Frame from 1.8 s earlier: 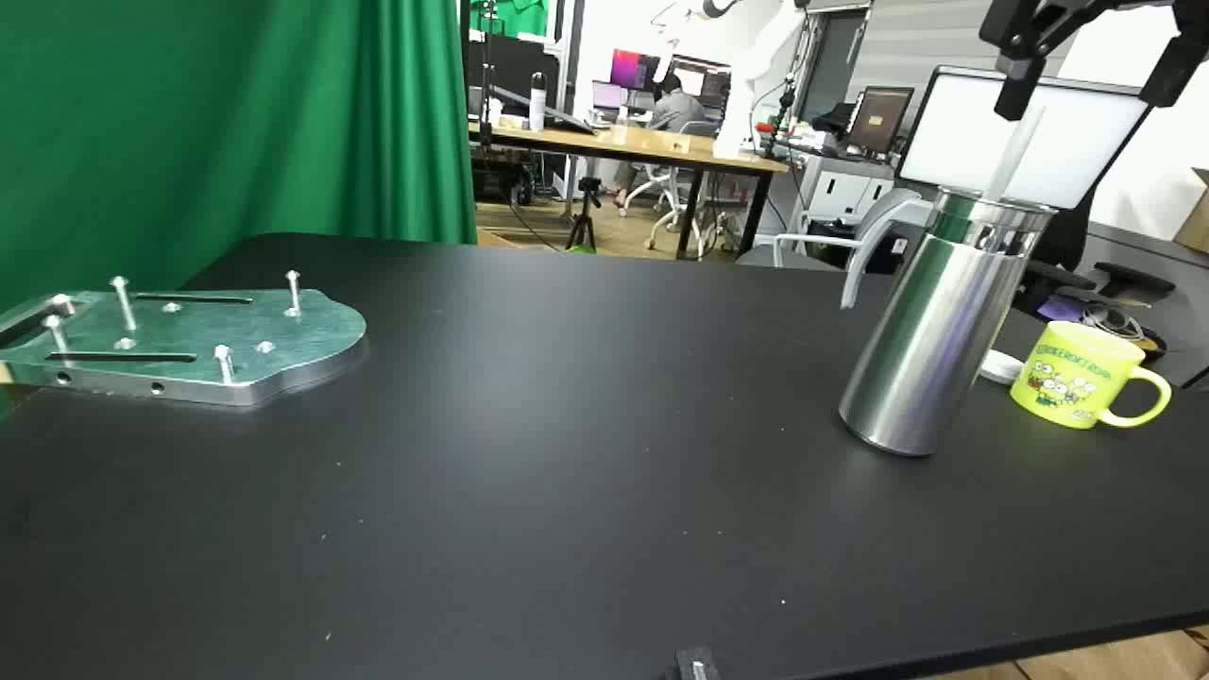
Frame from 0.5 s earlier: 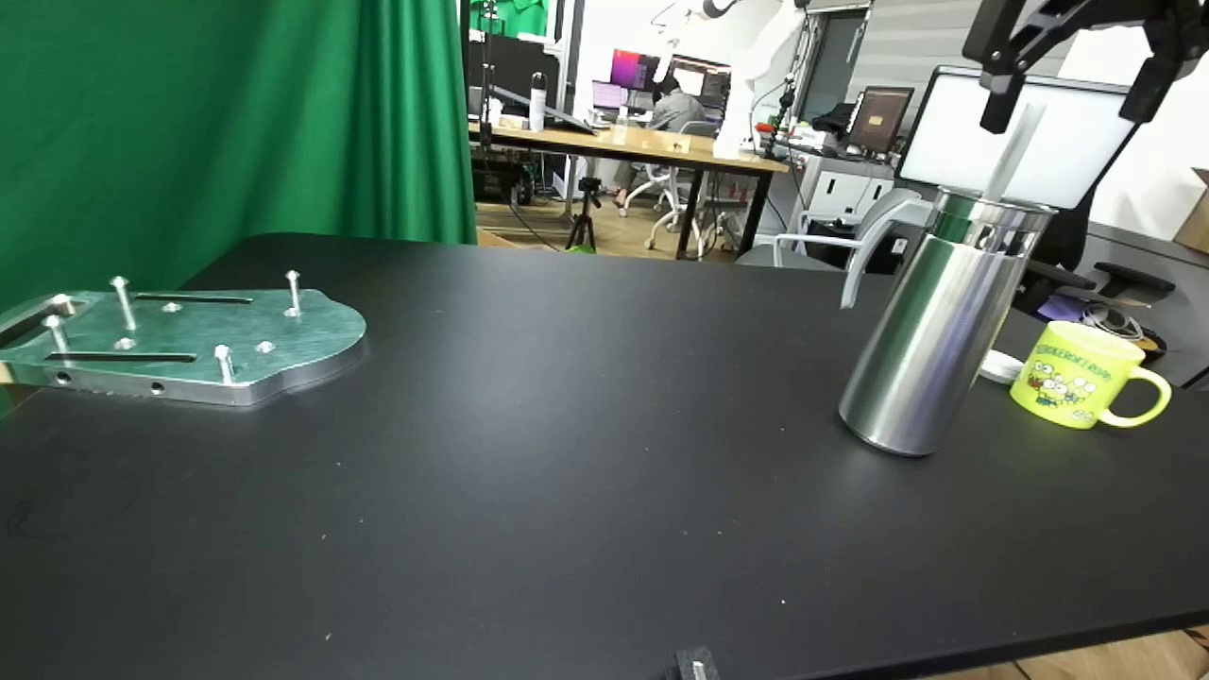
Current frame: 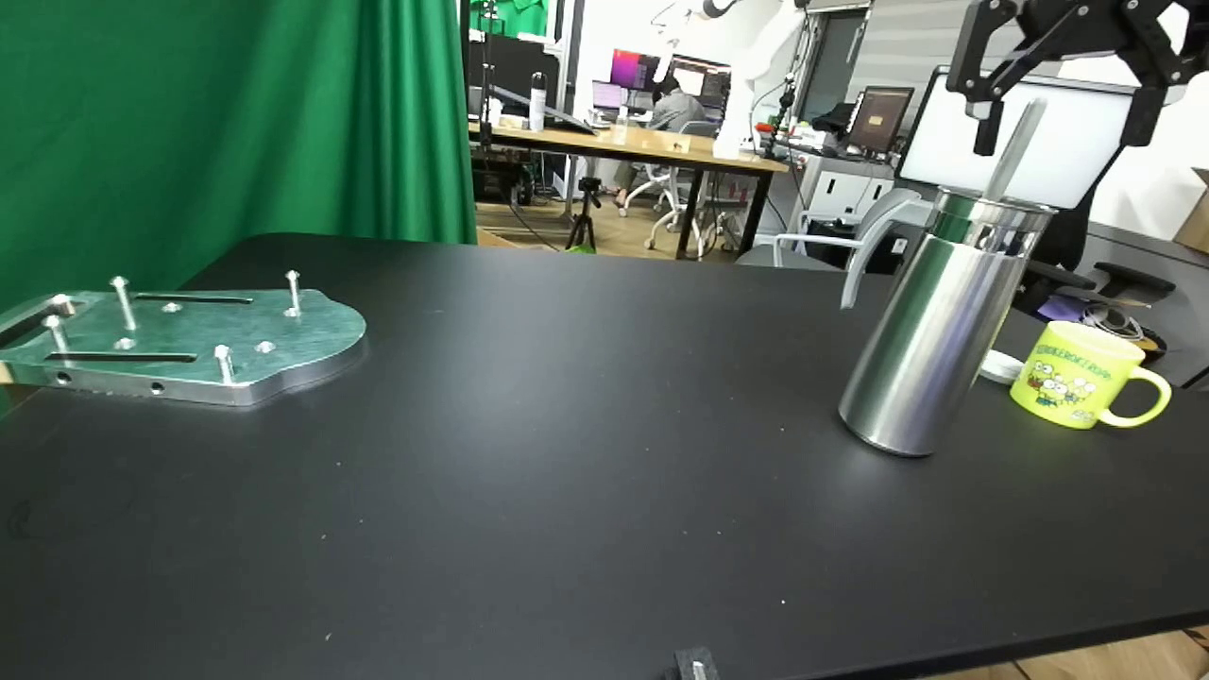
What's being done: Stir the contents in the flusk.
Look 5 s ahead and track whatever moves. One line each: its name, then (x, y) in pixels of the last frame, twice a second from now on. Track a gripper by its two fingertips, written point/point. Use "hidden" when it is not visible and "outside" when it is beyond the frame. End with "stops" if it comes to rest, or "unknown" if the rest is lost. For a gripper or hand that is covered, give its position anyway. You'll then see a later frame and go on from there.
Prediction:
white long-handled stirring brush: (969, 253) (969, 253) (969, 253) (962, 252) (950, 242) (949, 225) (972, 196) (1005, 161) (1006, 159) (992, 173) (977, 187)
gripper: (1122, 147)/(987, 156) (1088, 172)/(956, 167) (1057, 167)/(937, 147) (1036, 158)/(945, 143) (991, 153)/(963, 148) (987, 132)/(970, 129) (1004, 94)/(988, 91) (1057, 31)/(1042, 27) (995, 115)/(981, 111) (960, 150)/(947, 146) (1002, 100)/(989, 96)

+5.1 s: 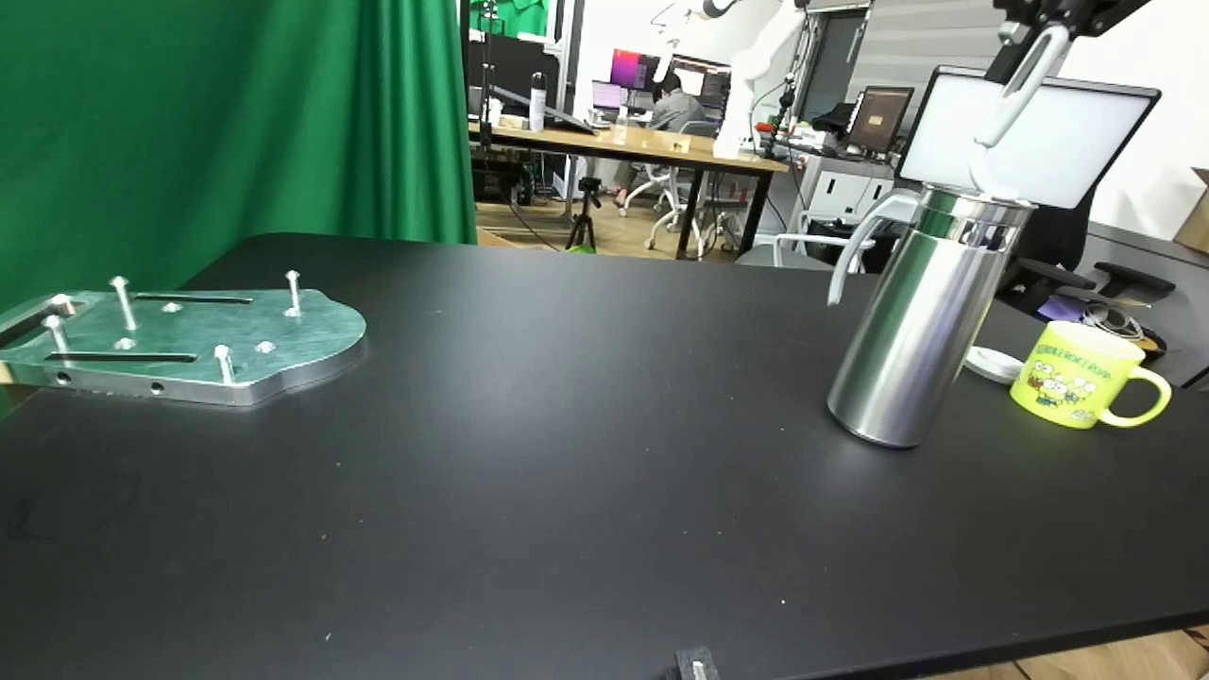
stainless steel flask with handle: (926, 310) (919, 305) (913, 302) (910, 302) (905, 300) (883, 290) (862, 281) (848, 275) (842, 273) (835, 271) (825, 267)
white long-handled stirring brush: (975, 189) (974, 190) (961, 205) (931, 241) (926, 236) (906, 230) (885, 224) (875, 216) (875, 204) (881, 175) (889, 137)
gripper: (1012, 88)/(998, 84) (1056, 28)/(1042, 22) (986, 122)/(974, 118) (961, 150)/(950, 146) (971, 134)/(959, 131) (982, 74)/(971, 70) (943, 84)/(934, 80) (894, 142)/(885, 138) (888, 136)/(880, 132) (915, 74)/(907, 69) outside

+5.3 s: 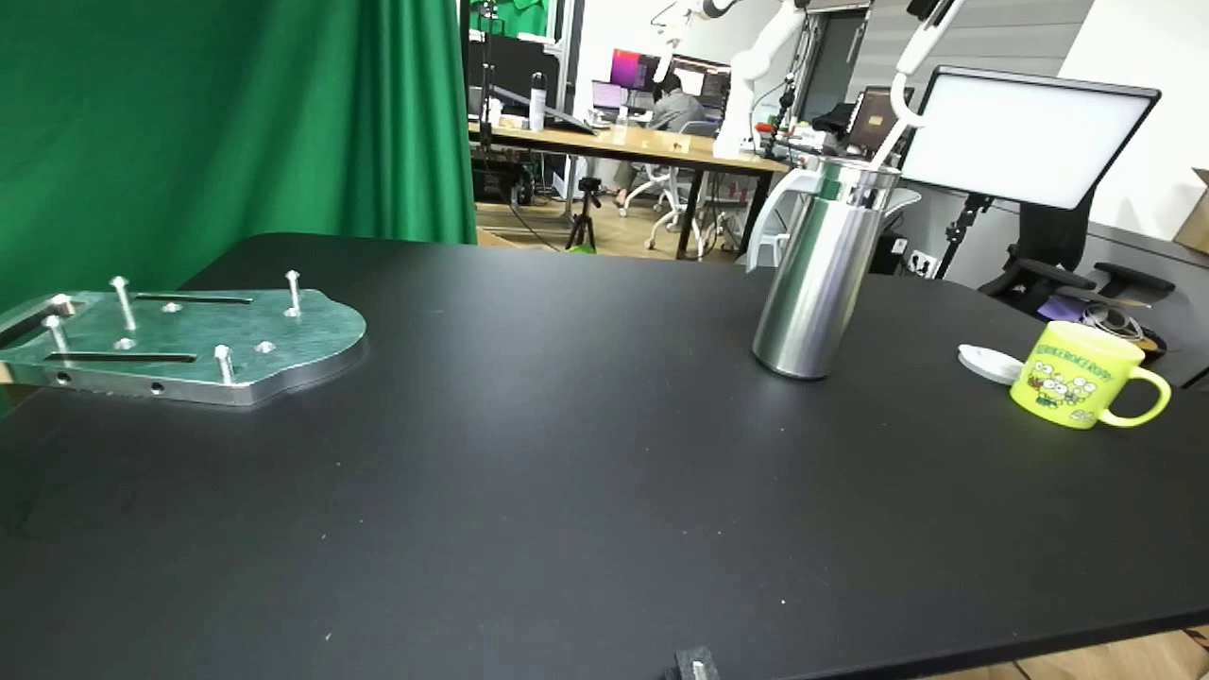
white long-handled stirring brush: (884, 138) (854, 196) (866, 174) (881, 145) (907, 102) (875, 156) (849, 204) (851, 190) (875, 144) (875, 144) (851, 183)
gripper: (925, 25)/(917, 20) (876, 108)/(869, 105) (871, 126)/(863, 123) (913, 43)/(906, 39) outside (904, 67)/(897, 63) (869, 124)/(862, 121) (869, 118)/(862, 114) (908, 33)/(900, 28) (918, 11)/(910, 7) (874, 101)/(866, 98)

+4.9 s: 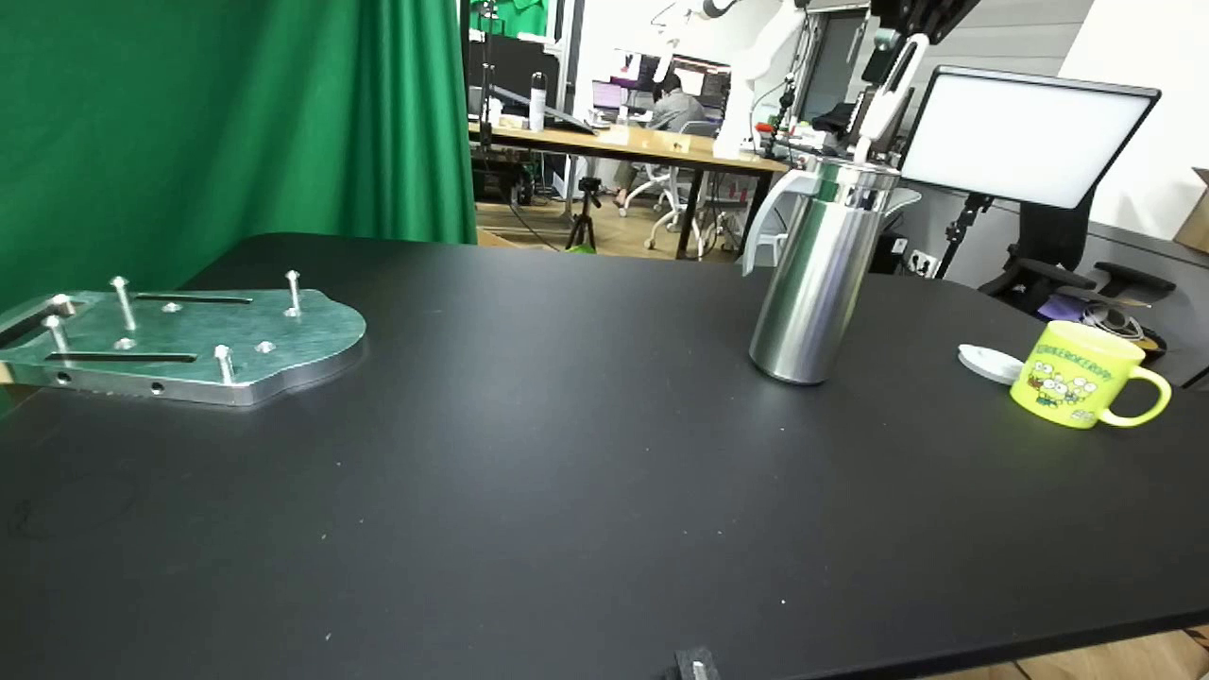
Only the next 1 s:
white long-handled stirring brush: (854, 178) (834, 216) (852, 219)
gripper: (880, 90)/(873, 86) (855, 131)/(847, 127) (878, 123)/(845, 108)

